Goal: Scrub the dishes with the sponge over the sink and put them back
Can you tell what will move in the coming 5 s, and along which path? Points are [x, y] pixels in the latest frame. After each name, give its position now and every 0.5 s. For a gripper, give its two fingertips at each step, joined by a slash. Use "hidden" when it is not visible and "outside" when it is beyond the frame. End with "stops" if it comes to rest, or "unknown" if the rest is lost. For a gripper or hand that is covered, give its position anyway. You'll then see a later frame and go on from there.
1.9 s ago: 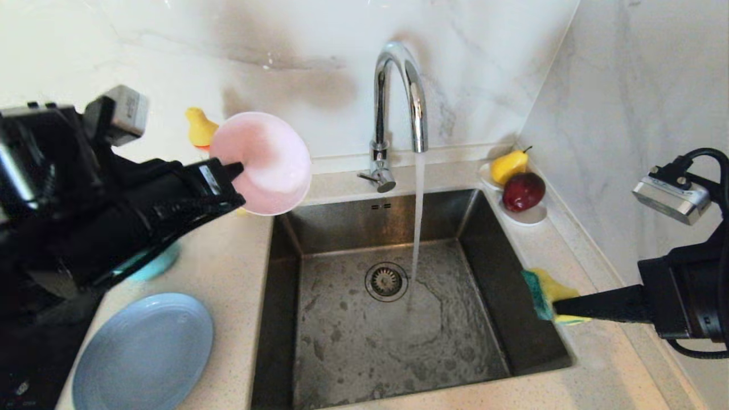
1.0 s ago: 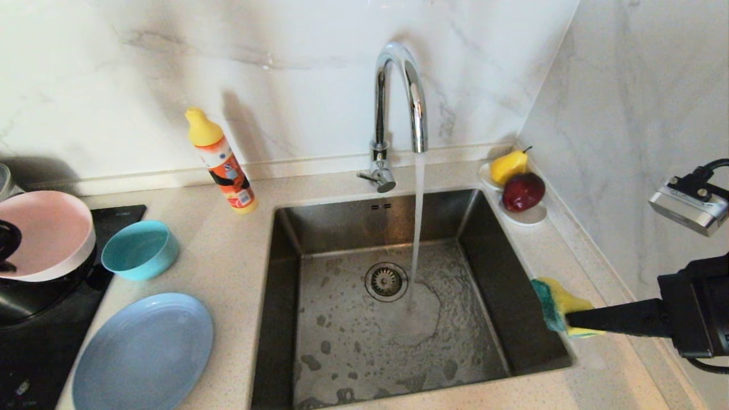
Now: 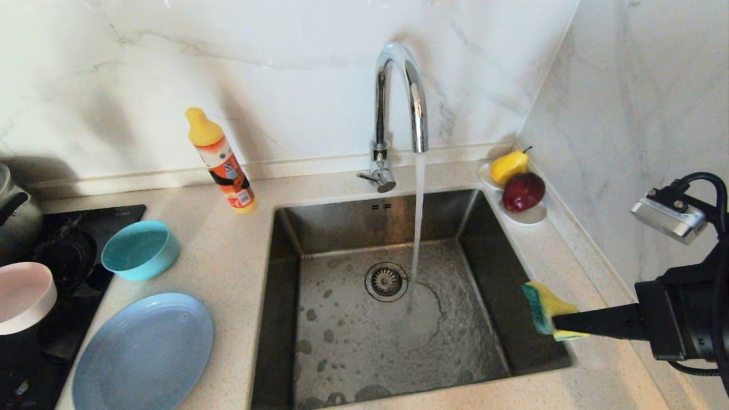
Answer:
blue plate: [144, 358] [144, 358] [144, 358] [144, 358] [144, 358] [144, 358] [144, 358] [144, 357] [144, 356] [156, 341] [169, 326]
yellow and green sponge: [552, 312] [553, 316] [552, 315] [550, 316] [550, 319] [551, 327] [550, 331] [546, 331] [542, 331] stops
robot's left gripper: outside outside outside [9, 340]/[10, 339] [34, 395]/[69, 367] outside/[109, 364] [73, 405]/[124, 352] [76, 397]/[126, 343] [86, 389]/[135, 337] [98, 382]/[129, 349] [113, 368]/[113, 367]
robot's right gripper: [559, 320]/[560, 320] [560, 323]/[560, 323] [560, 324]/[560, 324] [558, 325]/[559, 325] [558, 328]/[559, 328] [559, 337]/[560, 338] [559, 343]/[560, 343] [553, 342]/[554, 342] [549, 343]/[550, 343] [545, 339]/[546, 339] [542, 338]/[543, 338]

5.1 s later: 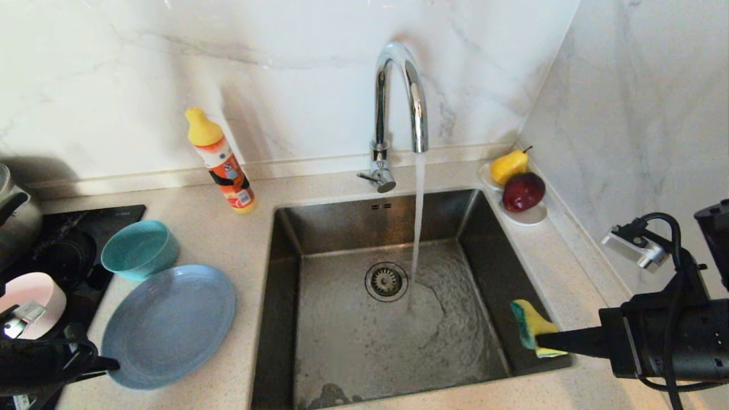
blue plate: [169, 327] [173, 325] [200, 310] [290, 306] [365, 286] [401, 267] [410, 261] [395, 263] [345, 236] [328, 213] [332, 228]
yellow and green sponge: [536, 329] [537, 331] [543, 323] [552, 320] [555, 319] [559, 315] [560, 316] [562, 314] [559, 313] [561, 318] [569, 316]
robot's left gripper: [113, 368]/[113, 367] [109, 363]/[109, 362] [132, 337]/[132, 336] [223, 305]/[223, 304] [309, 286]/[309, 285] [343, 270]/[343, 269] [369, 271]/[370, 270] [346, 265]/[347, 265] [300, 232]/[301, 232] [281, 207]/[281, 207] [266, 205]/[266, 205]
robot's right gripper: [542, 339]/[543, 339] [542, 341]/[543, 341] [550, 333]/[550, 333] [559, 333]/[559, 333] [563, 329]/[563, 329] [565, 327]/[566, 327] [567, 325]/[567, 326] [569, 326]/[570, 326] [566, 323]/[566, 323] [567, 329]/[568, 329] [579, 331]/[579, 331]

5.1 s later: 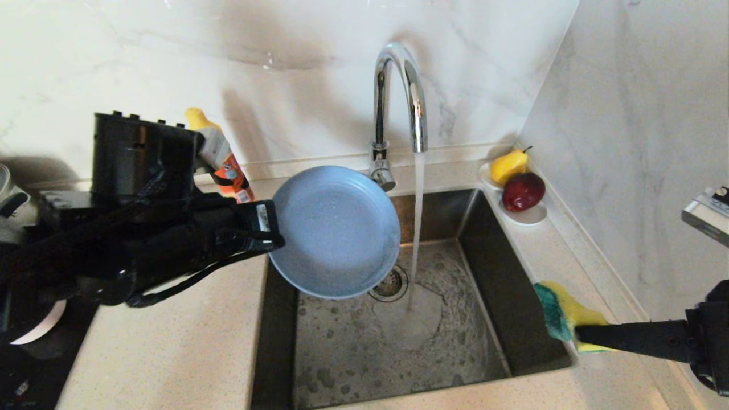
blue plate: [333, 232] [351, 293] [371, 303] [385, 304] [386, 295] [384, 298] [383, 300] [381, 301] [380, 298] stops
yellow and green sponge: [571, 315] [546, 302] [480, 310] [420, 317] [380, 319] [375, 310] [370, 300] [376, 289] [393, 287] [384, 323] [350, 313]
robot's left gripper: [269, 218]/[269, 218] [273, 263]/[274, 263] [298, 269]/[299, 269] [313, 270]/[314, 270] [316, 262]/[316, 262] [315, 267]/[316, 267] [312, 272]/[313, 273] [306, 267]/[307, 267] stops
robot's right gripper: [581, 330]/[581, 330] [566, 317]/[566, 317] [491, 321]/[492, 321] [426, 325]/[427, 324] [385, 328]/[386, 327] [358, 326]/[359, 325] [352, 304]/[353, 304] [387, 272]/[388, 272] [414, 278]/[415, 278] [400, 315]/[401, 315] [360, 302]/[361, 302]

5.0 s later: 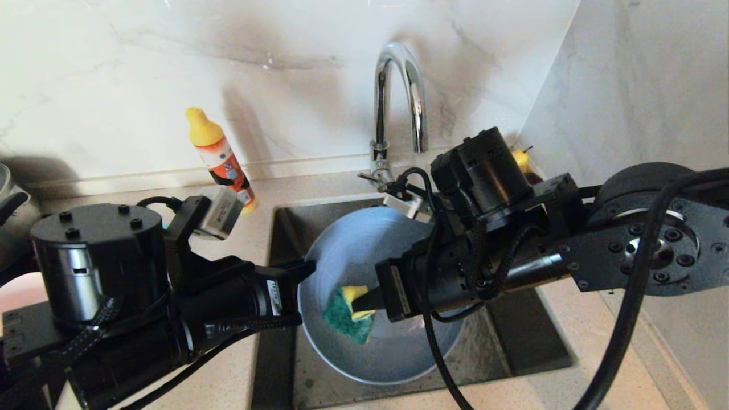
blue plate: [382, 295] [384, 295] [384, 289] [385, 284] [386, 287] [393, 287] [408, 264] [424, 255] [425, 255] [413, 252] [365, 233]
yellow and green sponge: [350, 313] [369, 274] [381, 302] [384, 320] [378, 271] [466, 224] [608, 217] [640, 246] [640, 261] [634, 273] [627, 291]
robot's left gripper: [309, 264]/[309, 264] [311, 266]/[312, 266] [312, 259]/[312, 259] [312, 252]/[313, 252] [311, 257]/[312, 257] [322, 258]/[322, 258] [348, 247]/[348, 246] [371, 242]/[371, 242] [382, 242]/[383, 241] [364, 240]/[364, 240] [294, 227]/[294, 227]
robot's right gripper: [360, 302]/[361, 302] [381, 264]/[382, 264] [413, 279]/[413, 279] [391, 320]/[392, 320] [379, 266]/[380, 266] [476, 211]/[477, 212] [631, 208]/[632, 208] [655, 251]/[656, 252] [659, 272]/[660, 272] [645, 278]/[646, 279] [628, 294]/[629, 294]

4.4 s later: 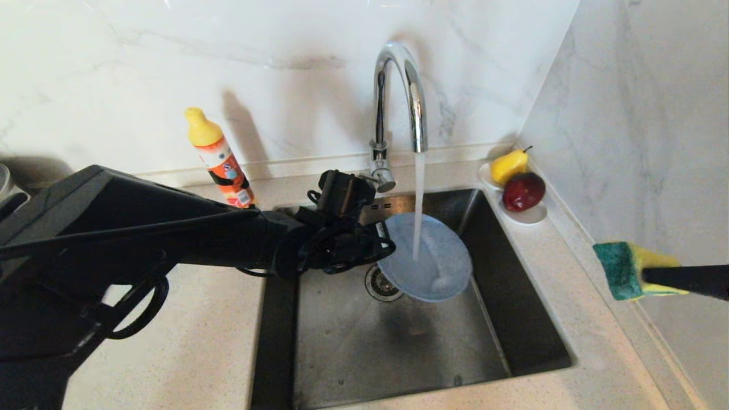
blue plate: [423, 256] [374, 237] [326, 218] [292, 204] [283, 208] [263, 228] [221, 264] [173, 288] [175, 288] [181, 299] [184, 298]
yellow and green sponge: [636, 270] [628, 287] [621, 305] [617, 319] [617, 325] [614, 329] [609, 332] [599, 326] [591, 330] stops
robot's left gripper: [374, 242]/[374, 242] [310, 231]/[310, 231] [253, 200]/[254, 200] [241, 185]/[242, 185] [237, 186]/[238, 186] [209, 211]/[209, 211] [148, 268]/[149, 267] [100, 300]/[100, 299] [109, 302]/[109, 302] [100, 315]/[132, 293] [106, 235]/[129, 225]
robot's right gripper: [648, 274]/[649, 274] [630, 291]/[630, 292] [626, 308]/[627, 308] [629, 329]/[630, 329] [627, 333]/[628, 333] [626, 340]/[627, 340] [623, 343]/[624, 343] [609, 336]/[610, 336] [602, 339]/[603, 339] [601, 346]/[601, 346] [602, 345]/[602, 345]

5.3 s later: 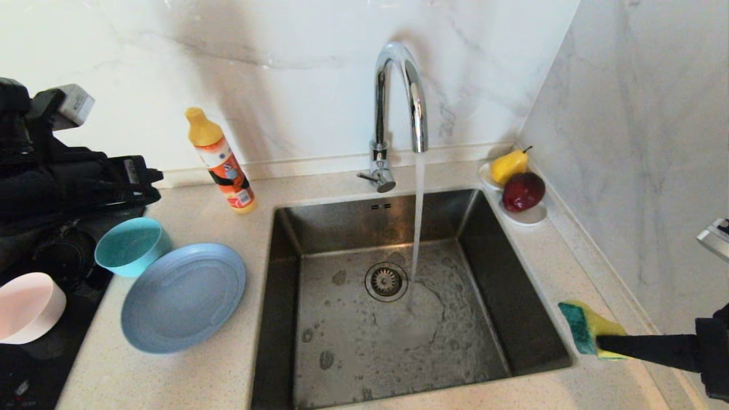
yellow and green sponge: [592, 330] [594, 335] [597, 339] [599, 340] [611, 334] [631, 325] [638, 331] [611, 333] [586, 332] [581, 320] [577, 312]
robot's left gripper: [157, 175]/[158, 175] [99, 183]/[100, 183] outside outside outside stops
robot's right gripper: [603, 339]/[604, 340] [605, 345]/[605, 346] [608, 347]/[609, 347] [611, 354]/[611, 355] [615, 345]/[616, 345] [638, 330]/[639, 330] [650, 353]/[652, 352] [626, 353]/[627, 352] [601, 350]/[602, 350] [600, 342]/[600, 341] [593, 338]/[594, 338]

